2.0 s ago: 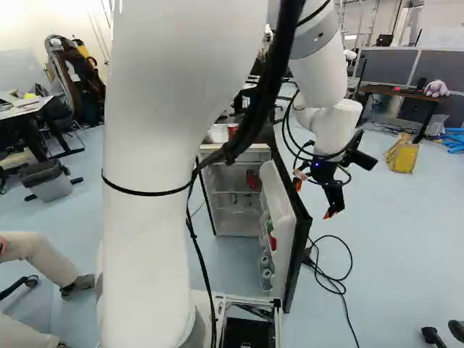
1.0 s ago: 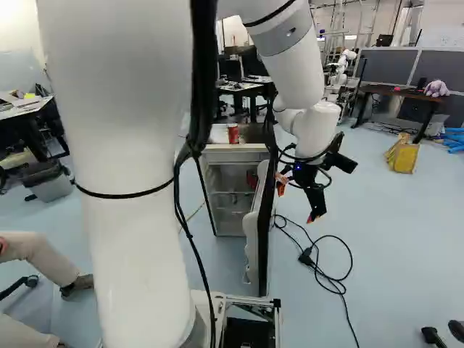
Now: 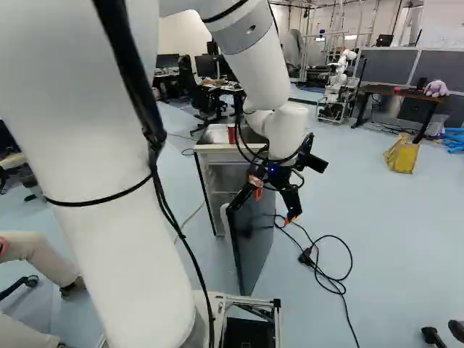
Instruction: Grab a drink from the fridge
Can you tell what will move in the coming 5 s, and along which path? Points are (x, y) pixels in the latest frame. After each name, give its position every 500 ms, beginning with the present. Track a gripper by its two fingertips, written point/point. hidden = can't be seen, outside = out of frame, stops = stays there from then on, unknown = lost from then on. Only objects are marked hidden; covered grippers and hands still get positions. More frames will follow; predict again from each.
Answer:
black mini fridge door: (252, 223) (248, 220) (245, 218) (242, 215) (240, 212) (238, 209) (236, 206) (236, 203) stops
black gripper with orange fingertips: (257, 200)/(284, 225) (247, 201)/(274, 224) (236, 201)/(264, 222) (225, 200)/(254, 217) (215, 197)/(245, 212) (207, 194)/(238, 204) (204, 187)/(234, 195) (201, 181)/(231, 188) (202, 178)/(231, 185) (208, 180)/(237, 185) (215, 181)/(244, 185)

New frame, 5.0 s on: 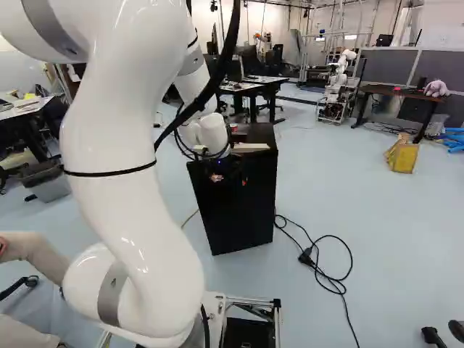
black gripper with orange fingertips: (215, 181)/(244, 185) (218, 180)/(246, 183) (219, 178)/(248, 182) (219, 177)/(248, 180) (219, 175)/(248, 179) (219, 174)/(248, 177) (220, 173)/(249, 175) stops

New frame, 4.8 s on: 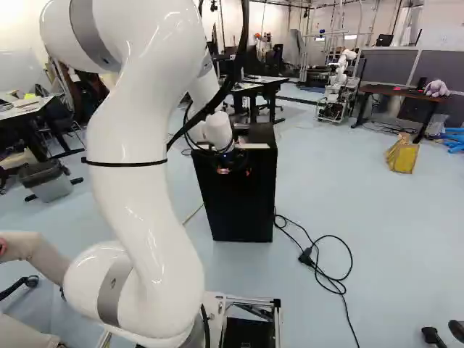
black gripper with orange fingertips: (219, 172)/(247, 175) (216, 169)/(245, 171) (213, 165)/(243, 166) (211, 161)/(241, 161) (209, 155)/(240, 155) (211, 153)/(241, 153) (212, 151)/(242, 151) (218, 145)/(246, 145) (223, 139)/(248, 140) (225, 137)/(245, 138) (227, 135)/(241, 136)

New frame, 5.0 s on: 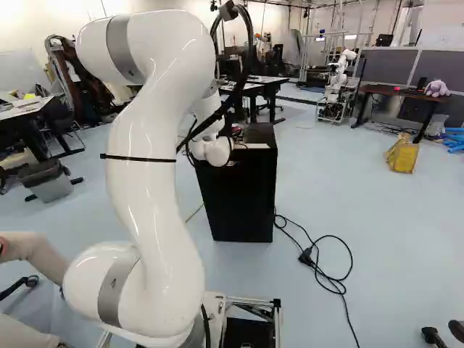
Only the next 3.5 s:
red soda can: (233, 133) (234, 128) (234, 124) (233, 123) (231, 126) (227, 133) (222, 145) (216, 157)
black gripper with orange fingertips: (227, 135)/(241, 136) (227, 130)/(241, 130) (228, 126)/(241, 127) (226, 125)/(240, 126) (224, 128)/(238, 129) (220, 135)/(234, 136) (214, 147)/(230, 148) (209, 159)/(225, 160)

